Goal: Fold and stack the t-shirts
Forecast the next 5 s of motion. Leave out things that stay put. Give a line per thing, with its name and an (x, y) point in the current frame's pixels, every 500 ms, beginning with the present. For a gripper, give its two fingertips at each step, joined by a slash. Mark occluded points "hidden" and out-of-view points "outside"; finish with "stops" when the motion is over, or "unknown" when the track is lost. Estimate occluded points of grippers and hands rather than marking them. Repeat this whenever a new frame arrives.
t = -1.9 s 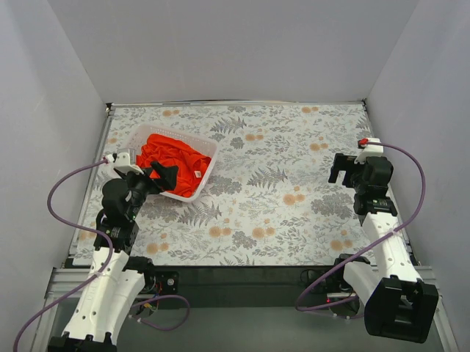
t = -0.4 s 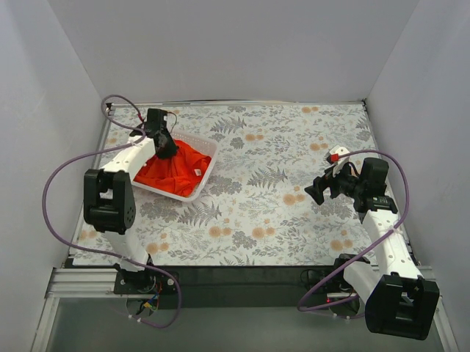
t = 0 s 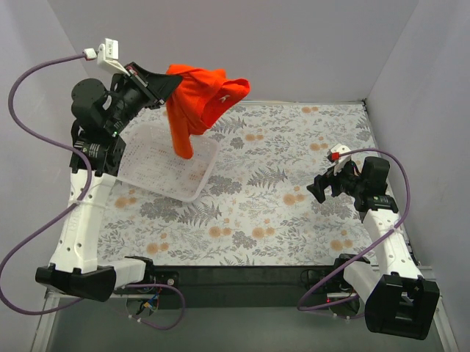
orange t-shirt: (201, 102) (231, 147) (286, 169) (276, 207) (269, 223) stops
white plastic basket: (164, 161) (164, 161) (164, 161) (164, 161) (164, 161) (164, 161) (162, 157) (158, 149) (143, 150) (139, 151) (139, 151)
robot's left gripper: (180, 77)/(182, 76) (226, 92)/(227, 91) (290, 142)/(292, 144) (250, 174)/(263, 197) (191, 168)/(218, 185) (160, 170)/(191, 177) (157, 170)/(189, 175) (150, 171)/(182, 171) (145, 171)/(177, 169) (163, 158)/(192, 154) (227, 179)/(242, 180)
robot's right gripper: (308, 186)/(328, 170) (317, 182)/(341, 170) (331, 178)/(357, 171) (330, 178)/(356, 170) (282, 200)/(291, 179) (217, 136)/(232, 122) (207, 147)/(218, 140) (205, 153)/(209, 152) (164, 176)/(183, 167) (226, 155)/(238, 136) (284, 203)/(286, 178)

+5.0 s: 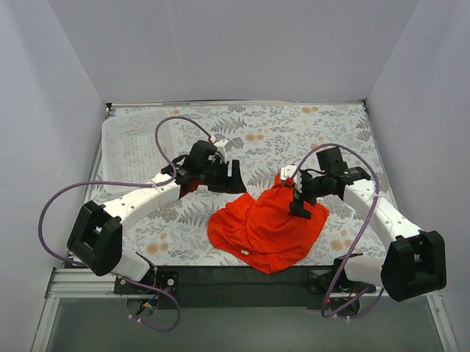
orange t-shirt: (269, 223) (269, 223) (269, 222) (270, 193) (270, 175) (269, 174) (267, 179) (258, 202) (258, 202) (258, 202) (259, 188)
robot's left gripper: (230, 187)/(245, 189) (218, 210)/(236, 211) (227, 217)/(230, 218) (223, 157)/(226, 157) (224, 122)/(244, 124) (246, 199)/(260, 204) (255, 204)/(258, 205) (237, 231)/(239, 232) (214, 227)/(233, 229) (216, 243)/(233, 243) (229, 248)/(231, 248)
robot's right gripper: (287, 212)/(288, 187) (289, 170)/(300, 155) (283, 172)/(284, 170) (328, 145)/(330, 144) (336, 145)/(359, 143) (304, 193)/(312, 181) (309, 193)/(319, 183) (327, 186)/(340, 176) (323, 184)/(336, 177) (328, 185)/(339, 181) (332, 181)/(333, 181)

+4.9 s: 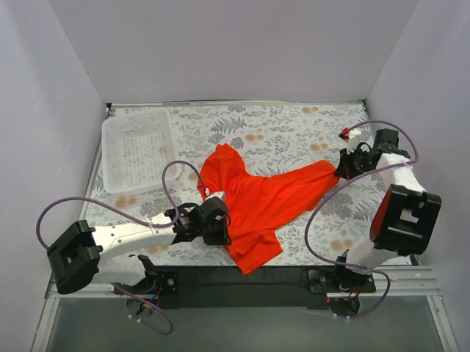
orange t-shirt: (258, 202) (262, 133) (264, 100) (258, 188) (259, 196) stops
robot's left gripper: (229, 242)/(231, 241) (209, 87)/(212, 86) (201, 87)/(204, 86) (206, 220)/(209, 219) (195, 228)/(211, 223) (208, 157)/(226, 154) (202, 137)/(217, 135) (202, 138)/(216, 135) (204, 139)/(216, 137) (212, 136)/(215, 135) (214, 134)/(216, 134)
robot's right gripper: (335, 174)/(336, 174) (364, 81)/(366, 80) (364, 95)/(366, 94) (337, 203)/(339, 202) (333, 225)/(343, 206) (326, 169)/(338, 166) (329, 144)/(340, 146) (323, 145)/(331, 147) (323, 146)/(330, 147) (323, 147)/(329, 148) (325, 148)/(326, 148)

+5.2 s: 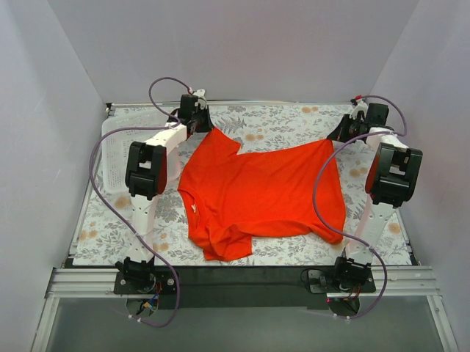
orange t-shirt: (260, 193) (266, 169) (262, 175) (244, 146) (238, 194) (276, 216) (268, 203) (267, 184) (268, 175) (275, 172) (269, 151)
robot's left gripper: (212, 127)/(214, 127) (206, 97)/(208, 96) (207, 112)/(209, 112) (179, 76)/(182, 78) (61, 72)/(66, 76) (203, 91)/(205, 91) (221, 122)/(223, 122) (216, 114)/(218, 114) (145, 67)/(148, 68) (202, 56)/(205, 57) (228, 117)/(230, 117)
robot's right gripper: (328, 137)/(329, 137) (330, 116)/(331, 116) (322, 141)/(322, 141) (361, 104)/(363, 103) (440, 90)/(444, 88) (352, 137)/(354, 137) (334, 149)/(336, 148) (340, 139)/(341, 139) (356, 114)/(359, 112) (386, 107)/(388, 106) (344, 153)/(346, 153)

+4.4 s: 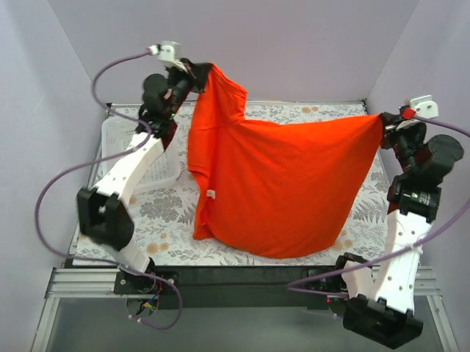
orange t-shirt: (275, 175) (270, 154) (264, 132) (235, 167) (256, 218) (259, 217) (261, 190) (262, 180) (262, 182) (262, 185) (262, 189)
robot's left gripper: (208, 64)/(211, 64) (227, 117)/(230, 117) (201, 70)/(204, 71) (77, 89)/(81, 93) (155, 80)/(158, 82) (225, 120)/(227, 120) (218, 97)/(220, 97) (207, 96)/(210, 95) (208, 103)/(210, 103) (209, 114)/(211, 115) (213, 125)/(215, 126)
robot's right gripper: (383, 112)/(385, 111) (343, 153)/(345, 153) (368, 105)/(370, 104) (442, 99)/(447, 97) (391, 114)/(394, 113) (340, 159)/(341, 158) (345, 136)/(346, 136) (339, 120)/(340, 120) (334, 123)/(335, 122) (336, 132)/(337, 132) (334, 139)/(335, 138)

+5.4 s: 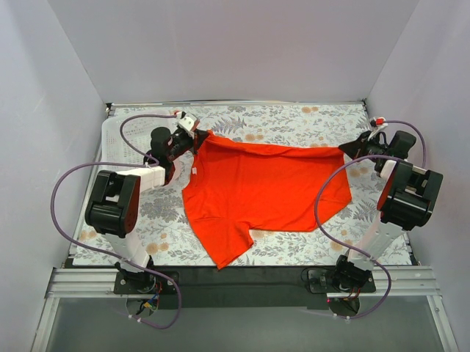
robot's left gripper: (208, 132)/(210, 134) (206, 139)/(208, 141) (207, 142)/(209, 144) (207, 145)/(209, 146) (207, 145)/(209, 146) (205, 146)/(207, 148) (204, 146)/(206, 147) (205, 148)/(207, 150) (199, 144)/(209, 152) (200, 137)/(213, 136) (199, 144)/(213, 141)
robot's right gripper: (340, 145)/(341, 145) (341, 145)/(342, 144) (340, 148)/(341, 148) (342, 146)/(343, 146) (343, 145)/(344, 144) (341, 147)/(342, 147) (341, 151)/(342, 150) (341, 154)/(342, 153) (348, 155)/(356, 152) (336, 156)/(343, 155) (339, 159)/(347, 159)

